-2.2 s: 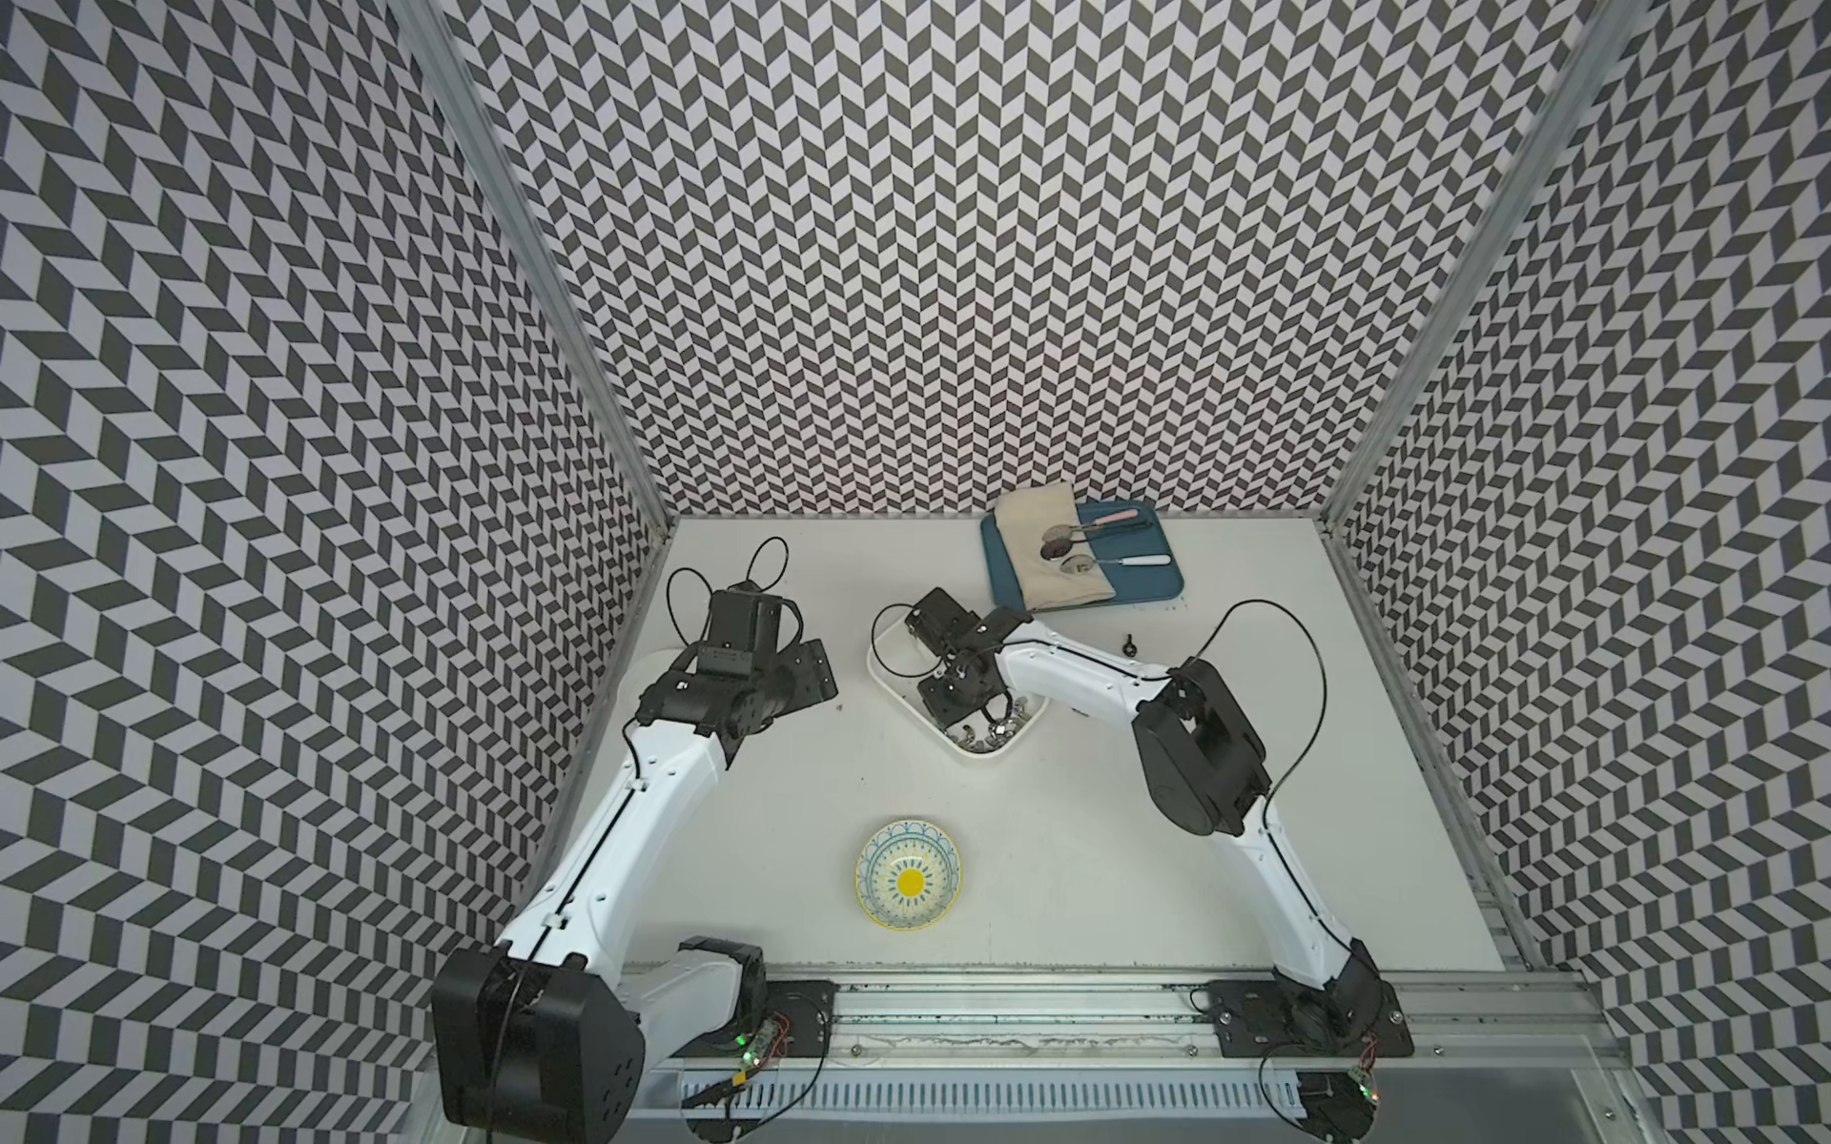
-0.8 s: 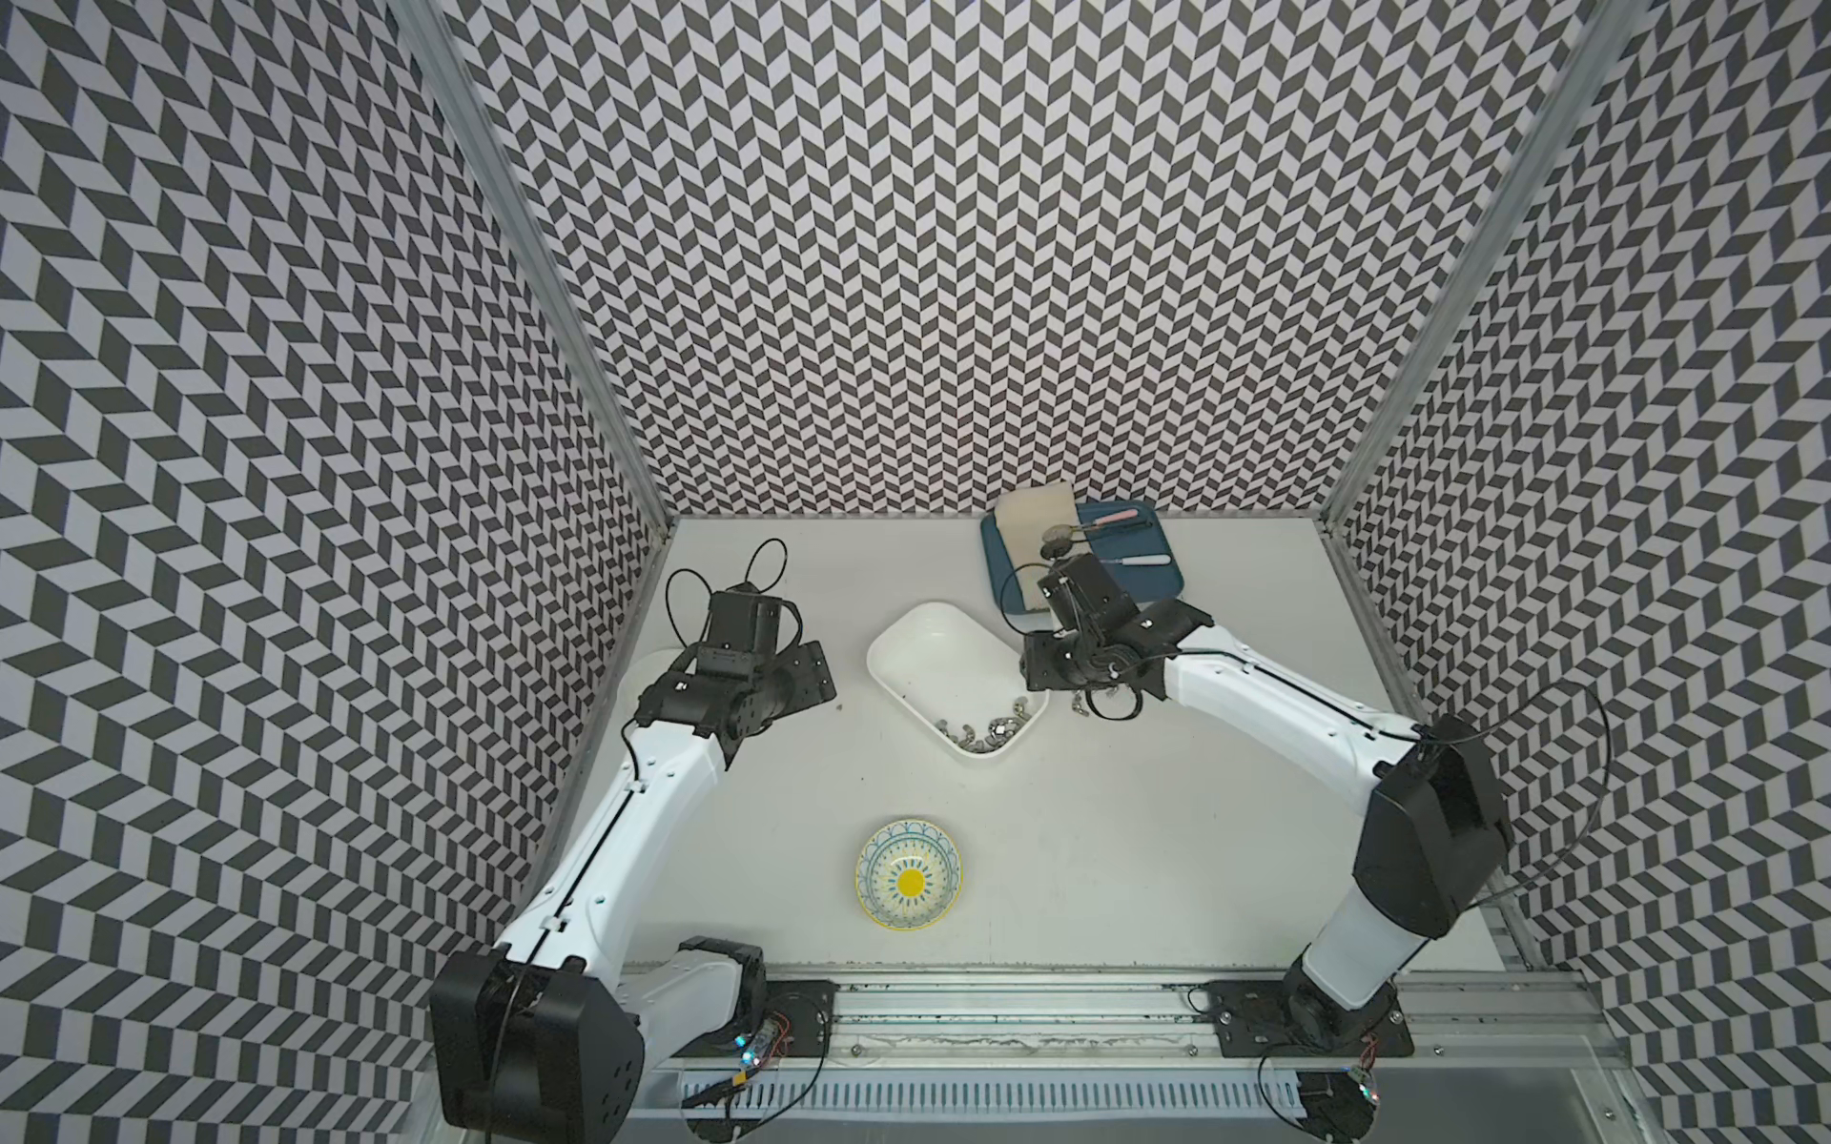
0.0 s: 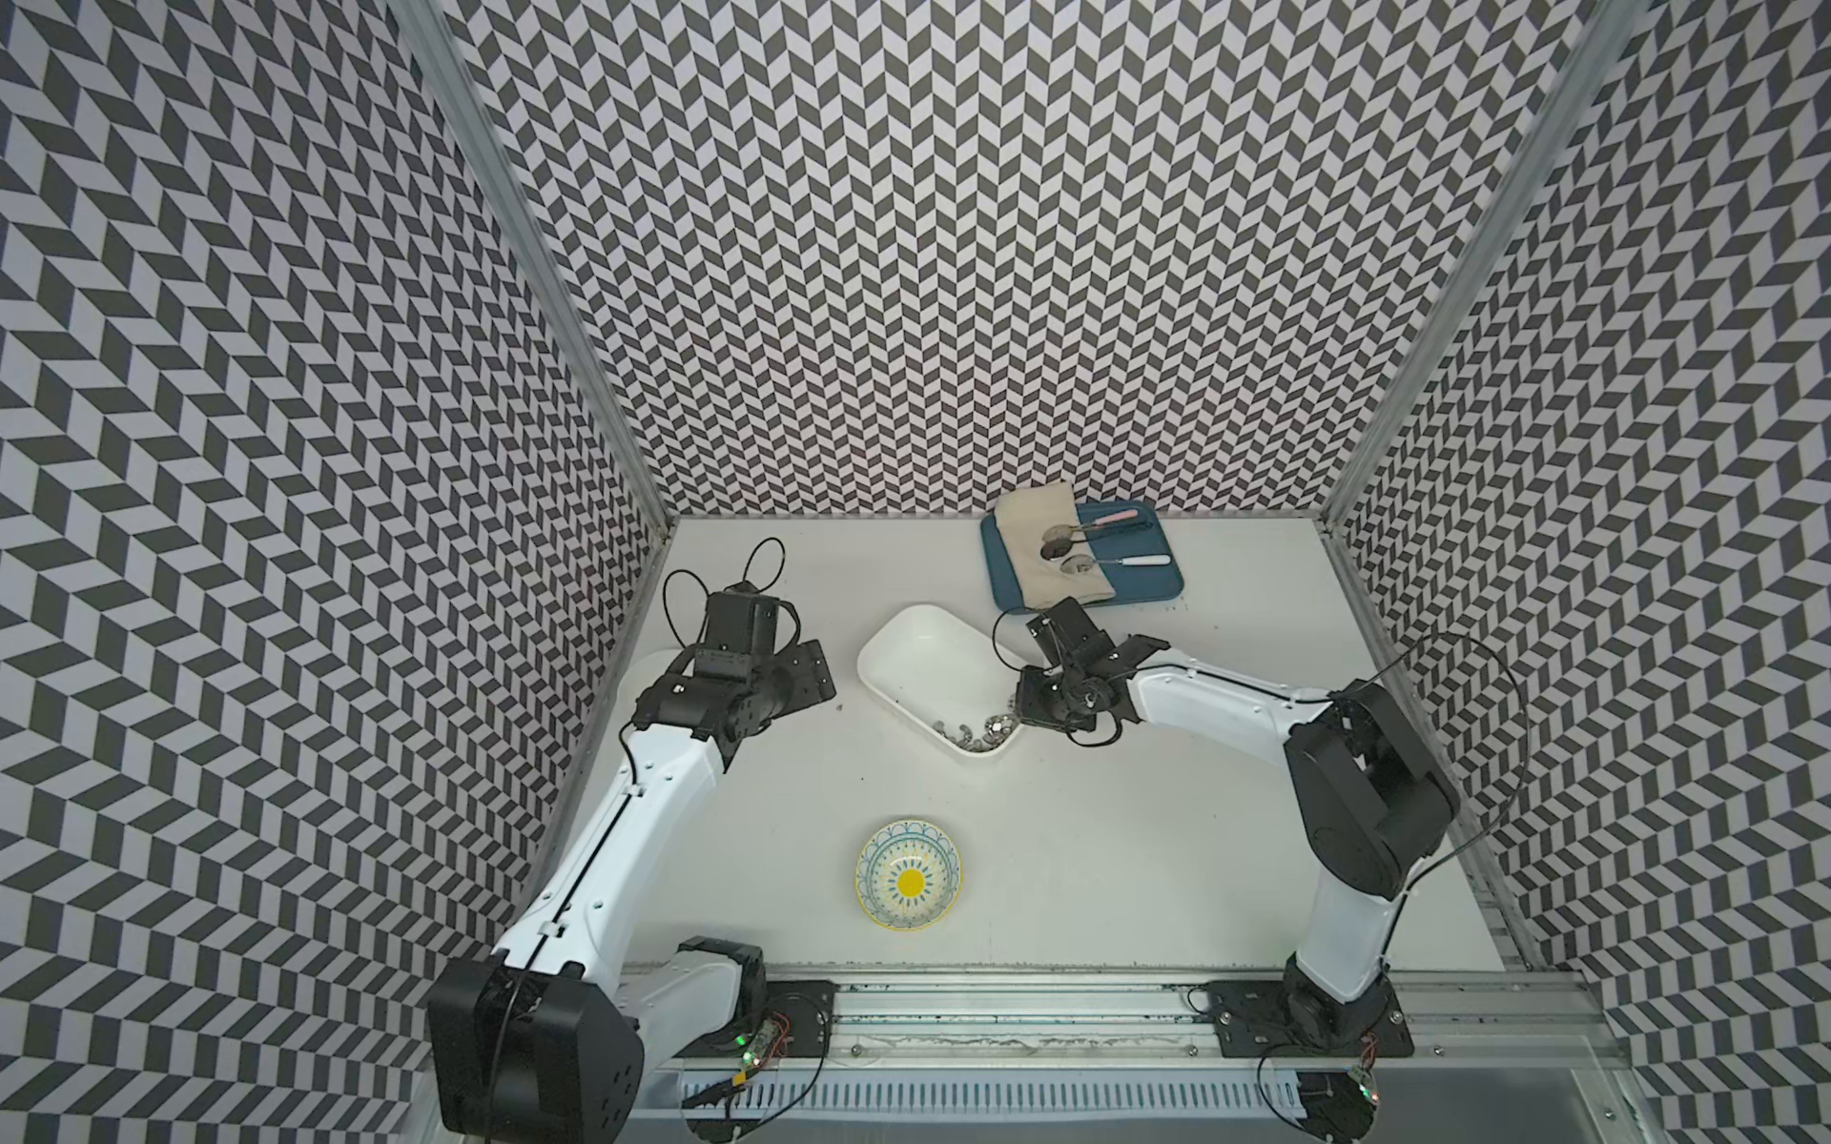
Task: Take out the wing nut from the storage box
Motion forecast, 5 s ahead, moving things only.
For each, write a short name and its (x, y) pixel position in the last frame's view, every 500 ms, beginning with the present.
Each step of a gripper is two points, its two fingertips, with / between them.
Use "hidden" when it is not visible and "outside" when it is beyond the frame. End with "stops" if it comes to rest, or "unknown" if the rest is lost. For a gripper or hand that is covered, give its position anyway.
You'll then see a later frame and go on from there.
robot's right gripper: (1015, 711)/(1031, 715) (998, 683)/(1005, 683) (992, 663)/(1011, 662) (952, 654)/(973, 647) (960, 690)/(982, 681) (961, 692)/(984, 684) (964, 689)/(979, 683) (959, 681)/(964, 679) (1004, 635)/(1009, 634) (1100, 701)/(1104, 701) (1091, 701)/(1095, 702)

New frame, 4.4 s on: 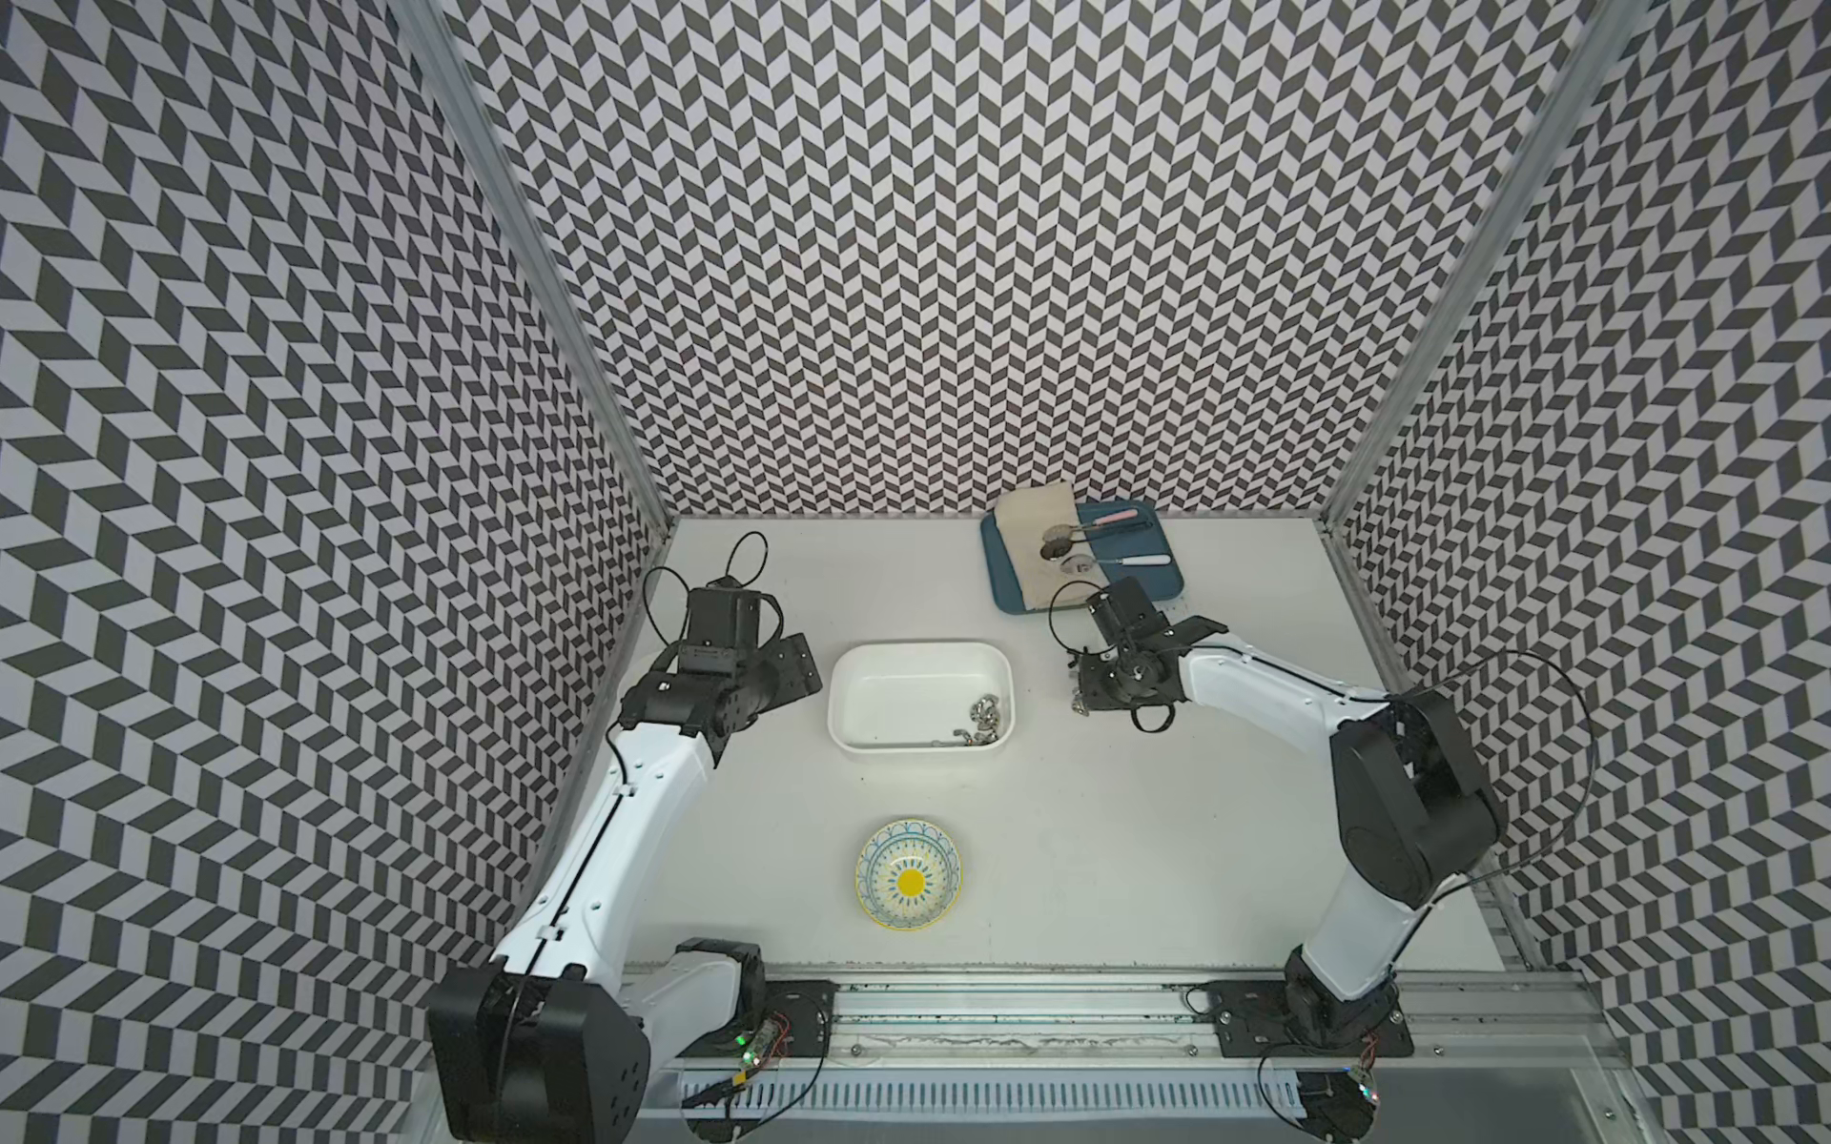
robot's right gripper: (1094, 692)/(1098, 692) (1091, 699)/(1095, 699) (1093, 700)/(1099, 700) (1083, 687)/(1103, 688) (941, 644)/(963, 633) (962, 703)/(988, 687) (959, 709)/(988, 695) (955, 716)/(971, 709) (958, 693)/(966, 691) (963, 680)/(968, 679) (951, 679)/(964, 677)

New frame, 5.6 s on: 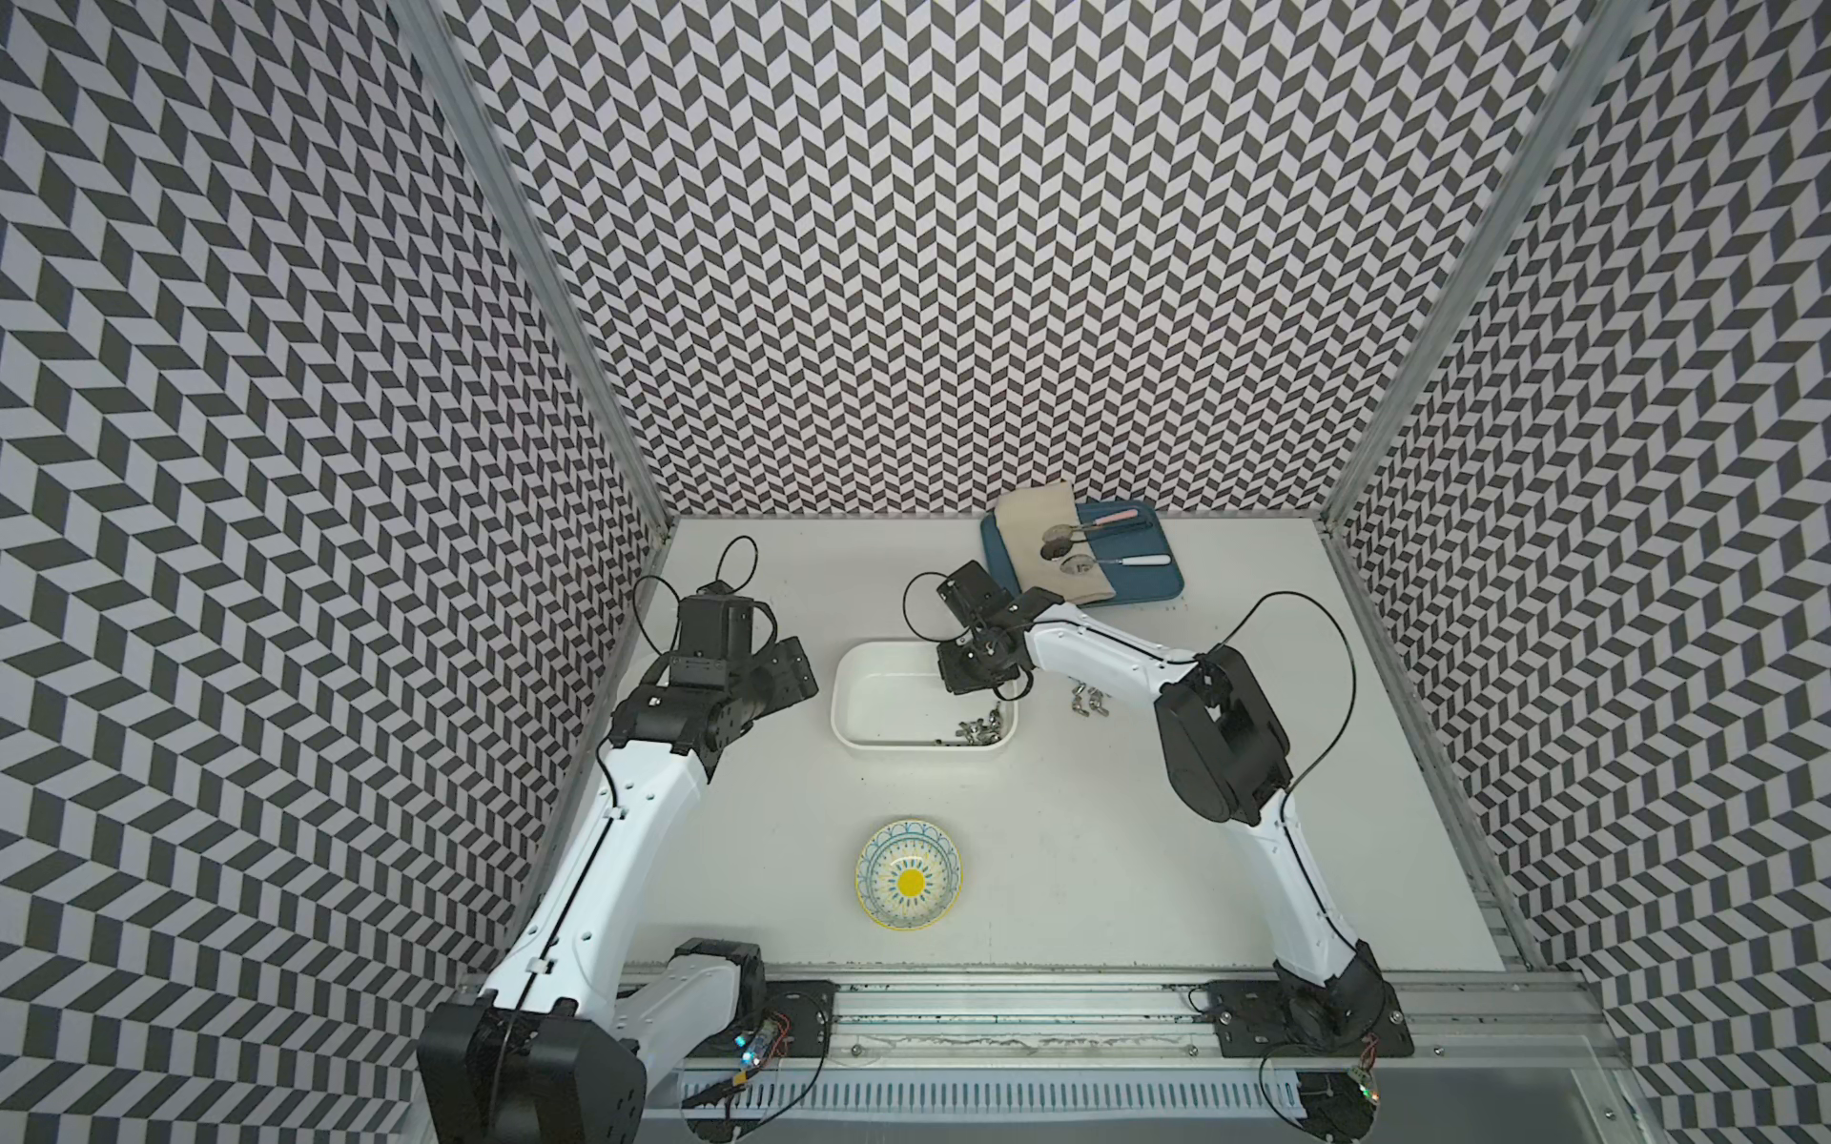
robot's right gripper: (948, 680)/(964, 677) (949, 682)/(961, 680) (947, 674)/(952, 672) (951, 660)/(953, 659) (1060, 639)/(1063, 639) (1109, 685)/(1111, 685) (1115, 684)/(1117, 684) (1115, 691)/(1117, 691) (1109, 691)/(1121, 692) (1029, 661)/(1054, 662) (1002, 689)/(1021, 689)

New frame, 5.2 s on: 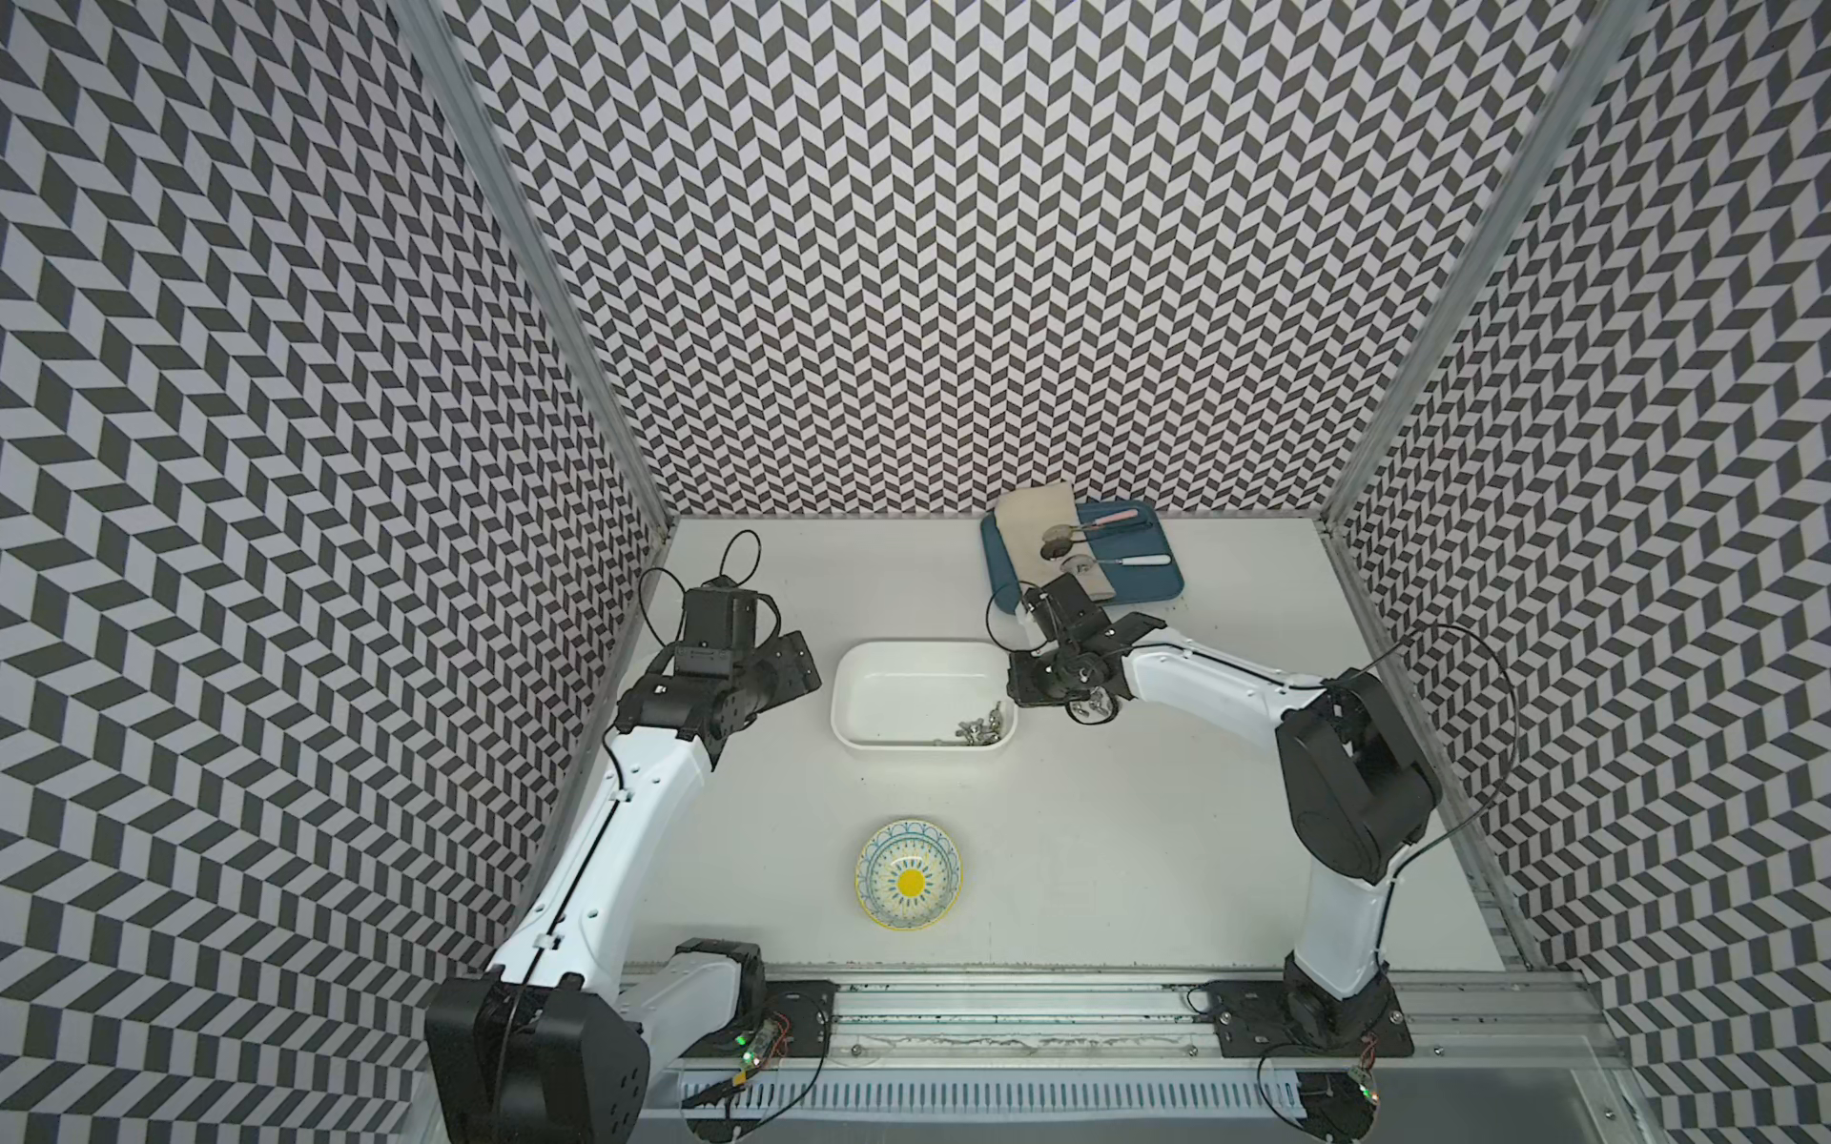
robot's right gripper: (1007, 691)/(1018, 691) (1008, 681)/(1012, 680) (1010, 661)/(1013, 659) (998, 646)/(1001, 643) (981, 641)/(983, 638) (971, 639)/(982, 621) (964, 600)/(995, 587) (997, 683)/(1031, 690) (997, 700)/(1012, 705) (1013, 686)/(1019, 689) (1010, 659)/(1015, 660)

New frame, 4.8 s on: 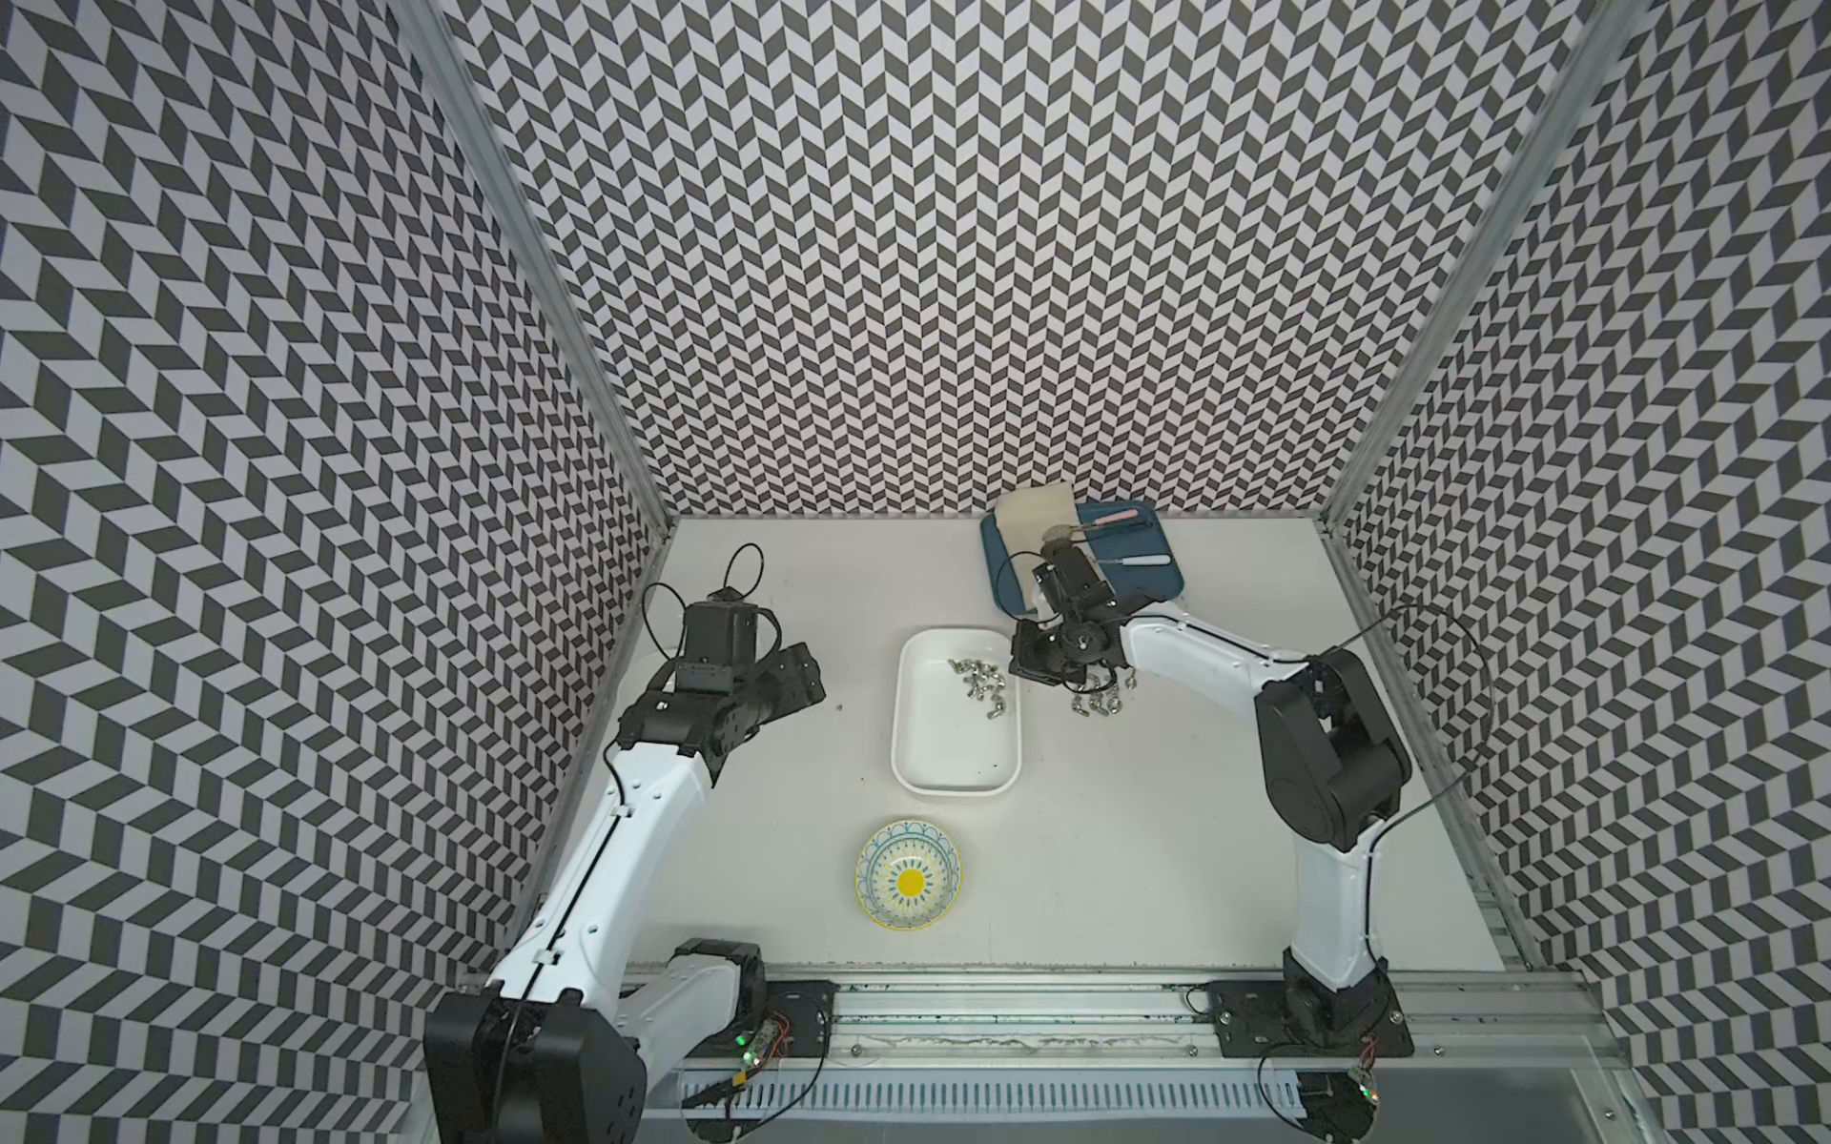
robot's right gripper: (1011, 668)/(1017, 670) (1008, 656)/(1022, 658) (981, 646)/(1005, 645) (970, 682)/(995, 682) (979, 699)/(1004, 703) (984, 687)/(1008, 691) (987, 691)/(998, 692) (983, 689)/(988, 689) (975, 664)/(980, 664) (1043, 630)/(1047, 631) (1135, 669)/(1139, 670)

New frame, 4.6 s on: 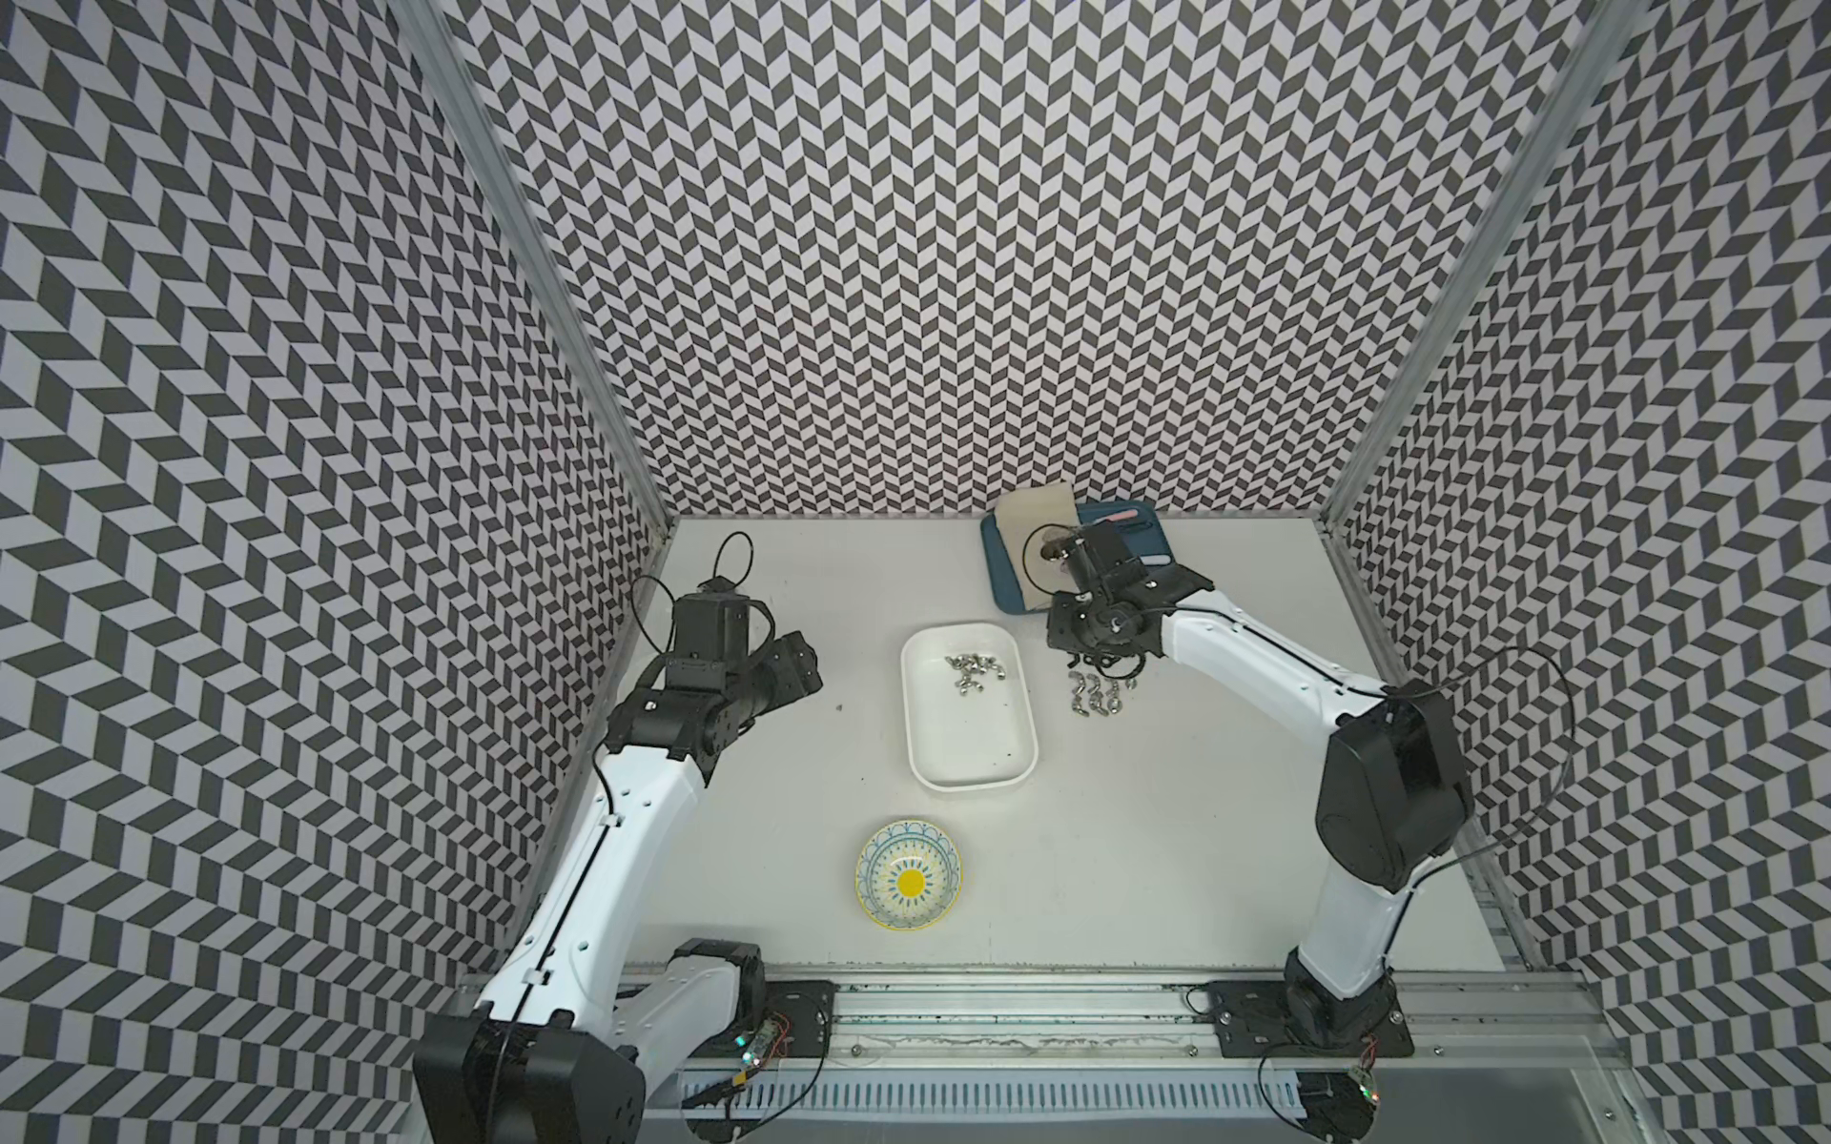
robot's right gripper: (1064, 631)/(1068, 632) (1140, 675)/(1144, 676) (1140, 694)/(1144, 695) (1136, 698)/(1140, 699) (1131, 701)/(1141, 704) (1121, 674)/(1138, 678) (975, 650)/(992, 648) (966, 686)/(982, 682) stops

